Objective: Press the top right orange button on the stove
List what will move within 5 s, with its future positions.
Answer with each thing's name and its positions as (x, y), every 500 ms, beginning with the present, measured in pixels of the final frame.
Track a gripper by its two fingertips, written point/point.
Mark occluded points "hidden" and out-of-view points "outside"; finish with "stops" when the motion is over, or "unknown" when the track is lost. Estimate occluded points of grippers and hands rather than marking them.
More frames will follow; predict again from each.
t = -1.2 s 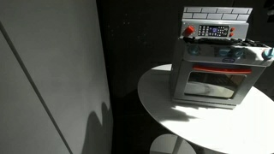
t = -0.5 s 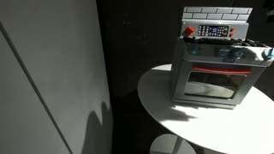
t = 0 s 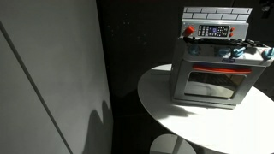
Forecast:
black robot gripper: outside outside (245, 21)/(272, 21) (242, 24)/(269, 24) (239, 27)/(265, 27) (236, 27)/(261, 27) (234, 28)/(258, 28) (232, 30)/(255, 29) (232, 30)/(254, 29) (239, 25)/(263, 24) (250, 19)/(272, 19)

